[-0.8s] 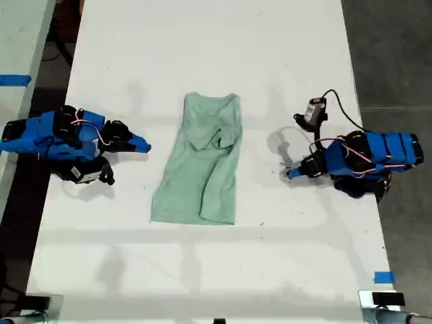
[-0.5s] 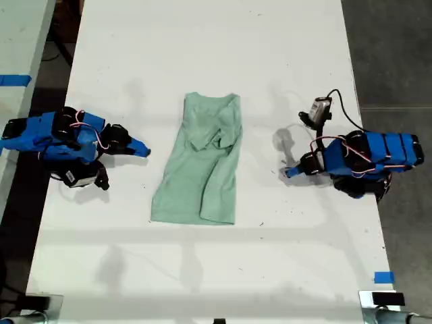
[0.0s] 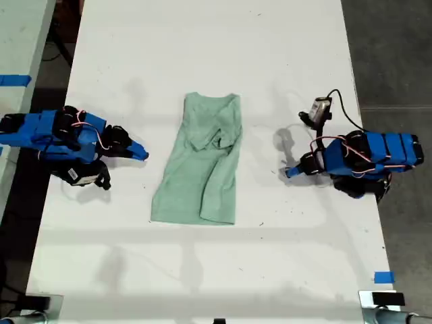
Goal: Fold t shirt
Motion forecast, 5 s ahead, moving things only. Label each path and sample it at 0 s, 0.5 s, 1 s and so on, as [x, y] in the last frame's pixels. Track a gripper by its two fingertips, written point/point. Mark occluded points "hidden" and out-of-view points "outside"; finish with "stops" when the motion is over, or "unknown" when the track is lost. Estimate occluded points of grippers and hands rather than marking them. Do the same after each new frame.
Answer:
robot's left gripper: [145, 159]/[145, 159] [147, 174]/[149, 174] [156, 188]/[168, 191] [158, 187]/[165, 188] [158, 185]/[158, 185] [168, 190]/[171, 191] [162, 186]/[162, 186] [181, 183]/[181, 183] [198, 183]/[198, 183] [203, 186]/[218, 193] [204, 188]/[218, 190]

